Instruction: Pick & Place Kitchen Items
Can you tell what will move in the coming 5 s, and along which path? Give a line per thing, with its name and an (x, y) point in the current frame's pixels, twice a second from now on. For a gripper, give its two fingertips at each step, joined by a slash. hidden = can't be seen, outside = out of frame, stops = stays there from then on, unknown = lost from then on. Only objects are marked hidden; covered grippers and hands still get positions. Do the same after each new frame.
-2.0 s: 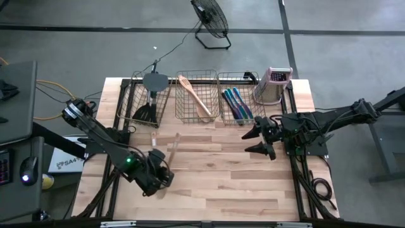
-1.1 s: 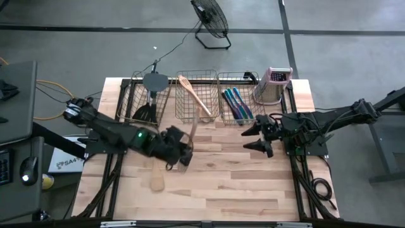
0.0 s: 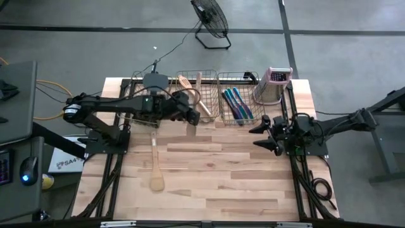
wooden spatula with label: (195, 105) (194, 100) (193, 99) (192, 90) (190, 85) (190, 84) (191, 82) (193, 86) (194, 90) (196, 93) (196, 94)
robot's left gripper: (193, 111)/(196, 112) (192, 104)/(195, 105) (191, 103)/(194, 104) (189, 96)/(192, 97) (189, 89)/(192, 90) (189, 88)/(192, 89) (191, 83)/(193, 84) (193, 91)/(195, 92) (194, 96)/(196, 97) stops

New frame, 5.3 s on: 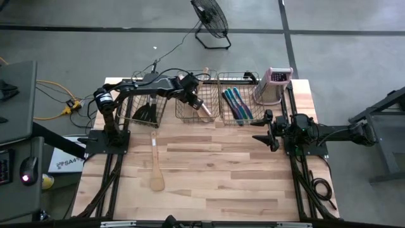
robot's left gripper: (192, 99)/(195, 101) (192, 99)/(195, 101) (192, 96)/(198, 100) (186, 93)/(192, 97) (178, 99)/(185, 103) (175, 115)/(182, 119) (171, 129)/(179, 133) (164, 143)/(171, 148) (155, 155)/(163, 157) (151, 162)/(159, 161) (151, 167)/(159, 166)

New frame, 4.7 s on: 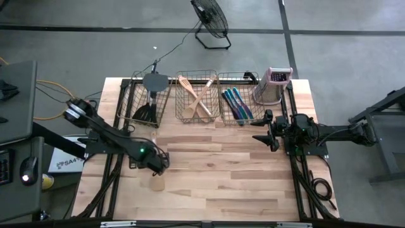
long wooden spatula: (156, 163) (156, 163) (156, 163) (157, 165) (161, 168) (188, 173) (216, 176) (239, 179) stops
robot's left gripper: (150, 163)/(159, 163) (151, 167)/(159, 166) (154, 166)/(158, 166) (154, 166)/(158, 166) (160, 168)/(163, 168) (174, 168)/(176, 169) (183, 163)/(183, 163) (183, 156)/(184, 157) (197, 138)/(197, 138) (200, 124)/(200, 125) (189, 124)/(189, 124)

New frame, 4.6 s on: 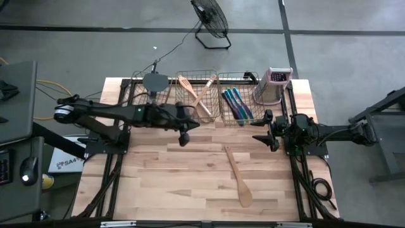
robot's left gripper: (199, 124)/(200, 124) (186, 124)/(186, 125) (172, 125)/(172, 126) (165, 125)/(165, 126) (162, 129)/(162, 130) (160, 132)/(160, 132) stops

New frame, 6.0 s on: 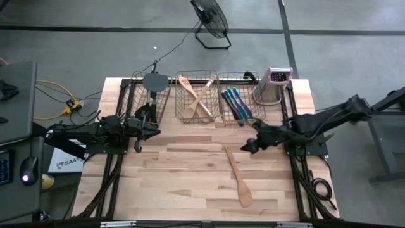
robot's right gripper: (241, 148)/(248, 145) (236, 164)/(245, 161) (234, 170)/(244, 166) (235, 173)/(246, 169) (233, 170)/(243, 165) (232, 172)/(242, 168) (234, 178)/(244, 173) (233, 179)/(243, 174) (235, 177)/(241, 175) stops

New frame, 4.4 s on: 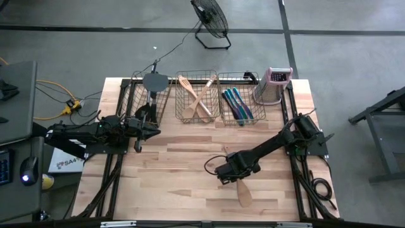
long wooden spatula: (237, 179) (237, 179) (234, 177) (222, 167) (213, 147) (206, 121) (199, 95) (203, 78) (206, 80) (207, 84) (197, 88)
robot's right gripper: (236, 176)/(240, 175) (237, 176)/(239, 175) (235, 176)/(237, 175) (224, 169)/(227, 168) (204, 150)/(206, 149) (193, 115)/(195, 113) (197, 98)/(199, 96) (201, 78)/(203, 77) (205, 81)/(207, 82) (207, 85)/(209, 86) (195, 90)/(197, 91)

